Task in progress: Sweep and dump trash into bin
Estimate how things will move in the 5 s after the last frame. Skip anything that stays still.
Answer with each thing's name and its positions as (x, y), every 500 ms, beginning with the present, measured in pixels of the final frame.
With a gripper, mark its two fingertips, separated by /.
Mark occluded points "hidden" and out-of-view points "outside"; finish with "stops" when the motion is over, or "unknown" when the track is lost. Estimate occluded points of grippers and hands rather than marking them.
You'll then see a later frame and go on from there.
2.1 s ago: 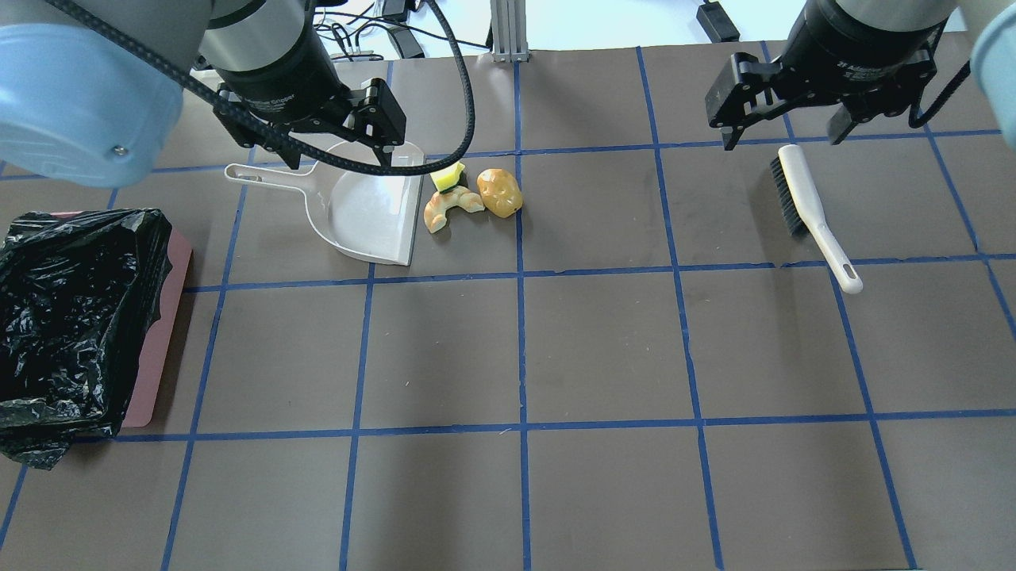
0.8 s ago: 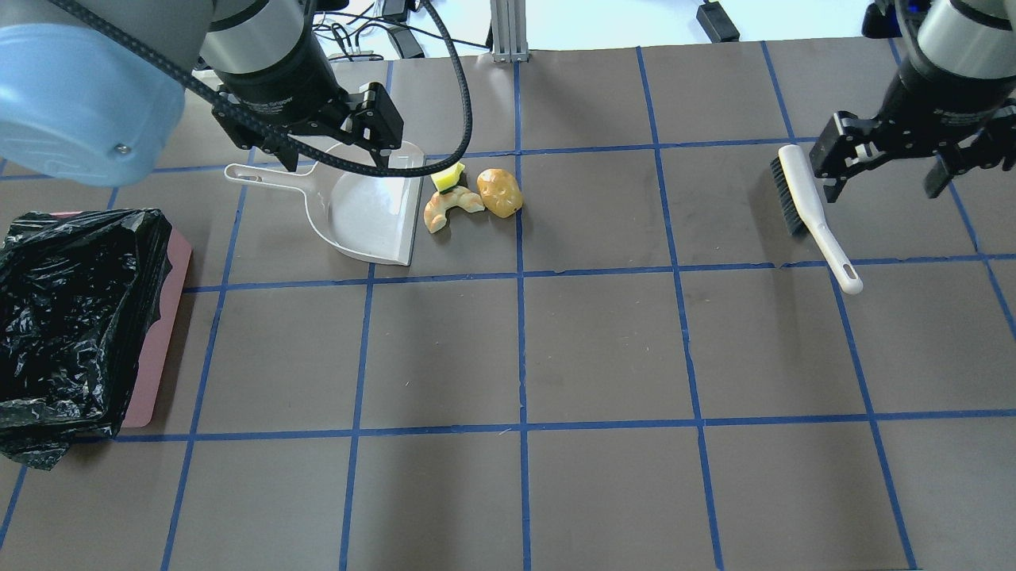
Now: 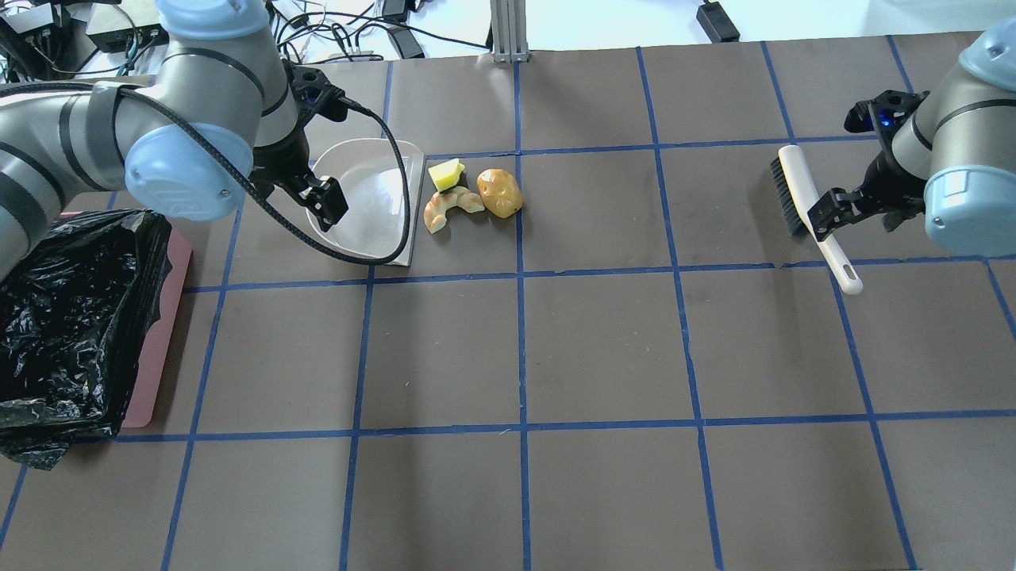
white brush with black bristles: (810, 209) (810, 209) (810, 209) (810, 209) (810, 209) (807, 210) (803, 209) (798, 194) (745, 183) (629, 198) (552, 206)
robot's left gripper: (274, 197)/(330, 226) (275, 178)/(304, 223) (279, 170)/(280, 218) (266, 164)/(252, 211) (275, 158)/(268, 204) (275, 168)/(270, 214) (271, 173)/(267, 218) (272, 178)/(269, 216) (272, 187)/(270, 206) stops
robot's right gripper: (820, 235)/(884, 226) (811, 255)/(869, 245) (809, 268)/(858, 256) (810, 275)/(852, 265) (818, 274)/(850, 266) (822, 271)/(850, 265) (827, 268)/(844, 264) (833, 250)/(850, 247) (750, 237)/(768, 237) (619, 254)/(637, 255) (536, 261)/(554, 263)

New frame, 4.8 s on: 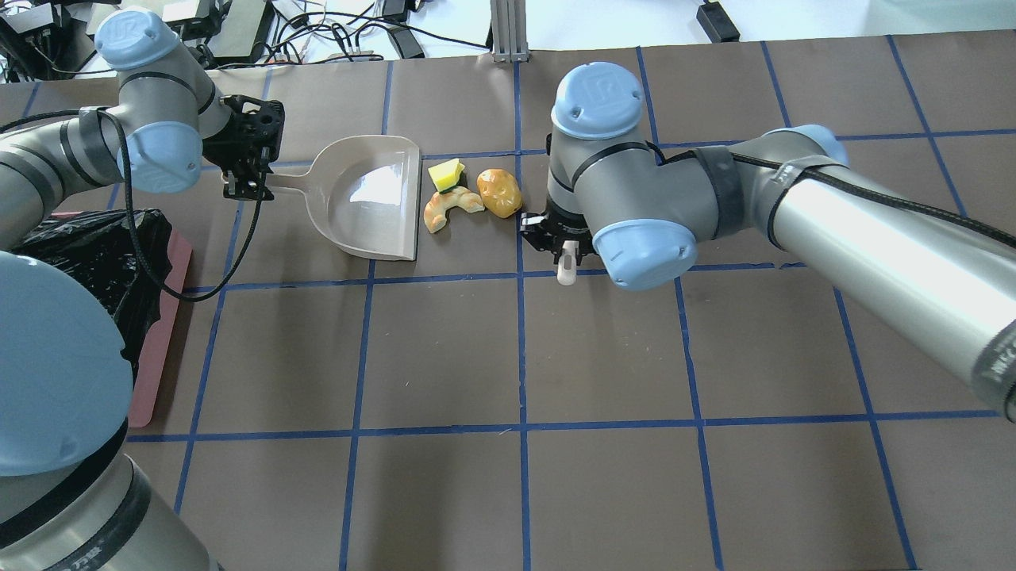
white brush with black bristles: (564, 203) (538, 210) (514, 216) (492, 217) (467, 217) (441, 220) (421, 225) (402, 228) (421, 201) (527, 146) (682, 93)
yellow sponge piece: (446, 174) (446, 174) (443, 173) (430, 169) (410, 167) hidden hidden hidden (365, 171) (360, 169) (349, 163)
curved croissant: (451, 206) (451, 206) (445, 206) (431, 207) (414, 208) (403, 209) hidden hidden (370, 224) (366, 222) (358, 218)
golden-brown potato: (500, 192) (500, 192) hidden hidden hidden hidden hidden hidden (391, 186) (387, 183) (378, 177)
robot's right gripper: (562, 259)/(580, 261) (523, 267)/(540, 269) (506, 274)/(523, 276) (479, 274)/(495, 277) (452, 270)/(468, 273) (425, 275)/(441, 278) (407, 284)/(423, 287) (389, 287)/(406, 290) (399, 273)/(416, 275) (513, 197)/(531, 199) (676, 155)/(695, 156)

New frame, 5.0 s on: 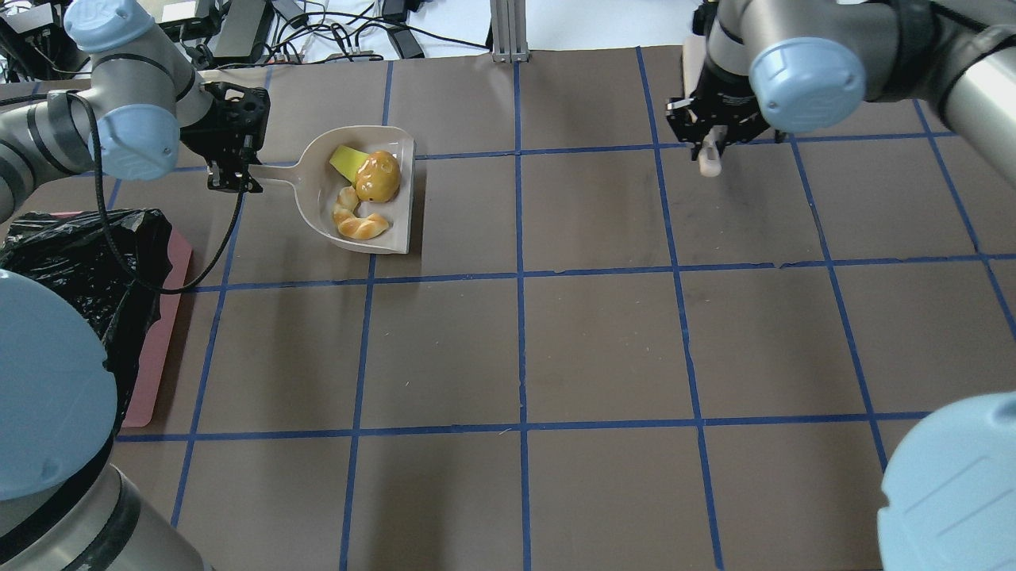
beige dustpan: (345, 187) (294, 177) (229, 183) (130, 226) (37, 266) (16, 276) (2, 285) (0, 292) (0, 298) (0, 301) (0, 292)
white brush with black bristles: (697, 94) (761, 139) (806, 173) (810, 183) (814, 192) (815, 196) (816, 200) (814, 205) stops
yellow sponge piece: (348, 162) (299, 151) (233, 156) (134, 193) (40, 227) (17, 234) (3, 238) hidden hidden hidden (81, 314)
curved croissant: (357, 217) (307, 211) (239, 220) (130, 264) (29, 305) (11, 315) (0, 320) hidden hidden hidden (76, 385)
golden-brown potato: (376, 176) (330, 165) (266, 170) (164, 210) (68, 248) (40, 258) (16, 265) (4, 270) (27, 276) (89, 286) (124, 292)
robot's left gripper: (262, 176)/(259, 192) (223, 168)/(221, 185) (129, 169)/(123, 188) (16, 202)/(7, 222) outside outside outside outside outside outside outside
robot's right gripper: (693, 156)/(712, 156) (814, 192)/(834, 193) (818, 229)/(837, 227) (823, 237)/(841, 235) (828, 248)/(846, 247) (830, 254)/(848, 254) (831, 255)/(848, 255) (830, 257)/(850, 256) (817, 254)/(868, 252) (818, 244)/(878, 241) (837, 202)/(902, 200)

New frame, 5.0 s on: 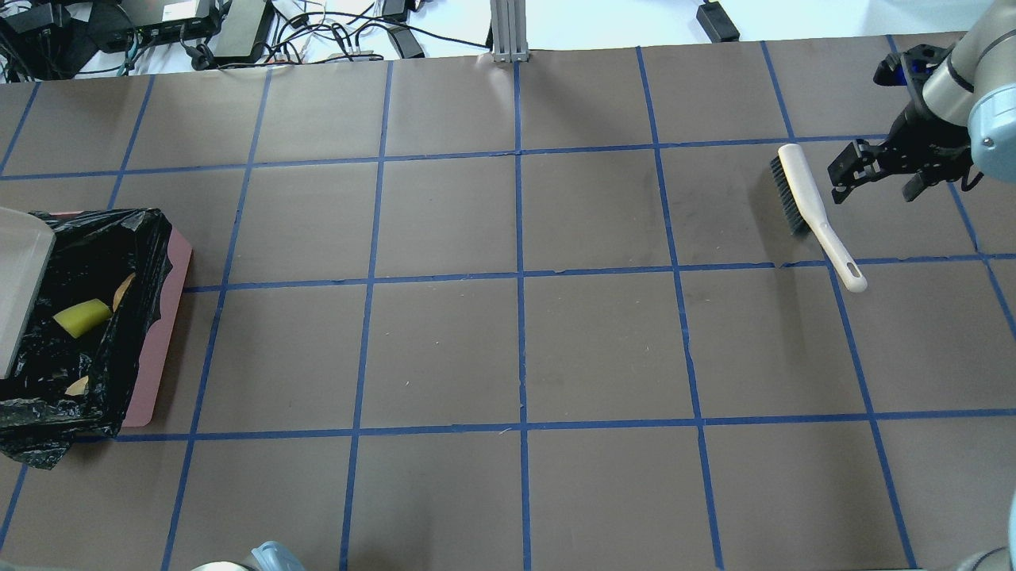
beige dustpan: (0, 290) (39, 212) (163, 173) (265, 166) (340, 170) (354, 180) (356, 188) (357, 191) stops
robot's left gripper: outside outside (52, 150)/(47, 172) (174, 151)/(172, 170) (257, 170)/(257, 186) (276, 170)/(273, 186) (276, 171)/(272, 187) (277, 176)/(273, 192) (280, 180)/(276, 195) (284, 169)/(276, 203) (281, 145)/(283, 183)
robot's right gripper: (837, 199)/(902, 197) (799, 174)/(870, 175) (746, 180)/(826, 180) (734, 188)/(822, 186) (732, 176)/(819, 173) stops

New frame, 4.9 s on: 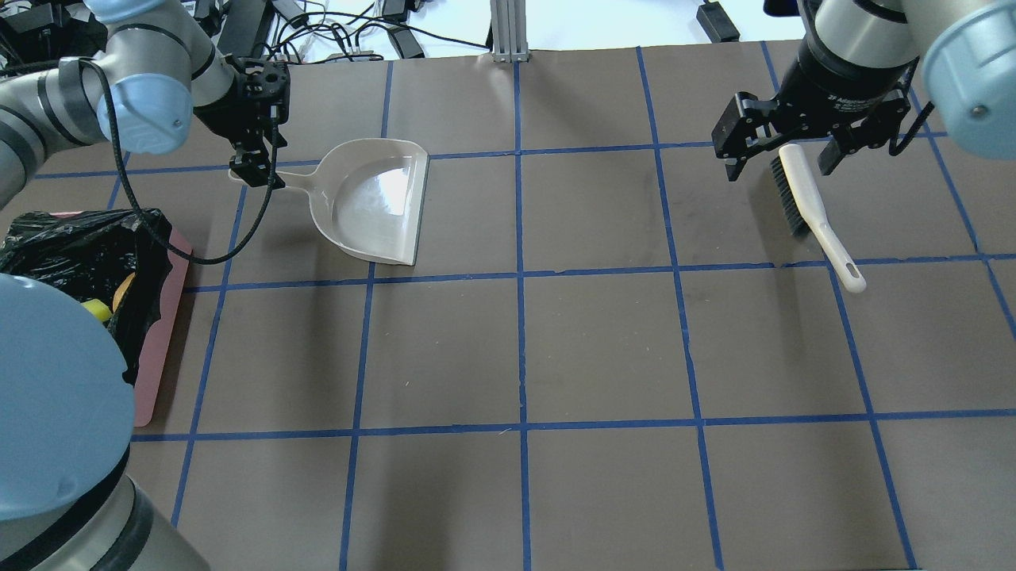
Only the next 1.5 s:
robot's left gripper: (284, 150)/(283, 188) (281, 132)/(303, 168) (265, 147)/(320, 168) (232, 186)/(312, 184)

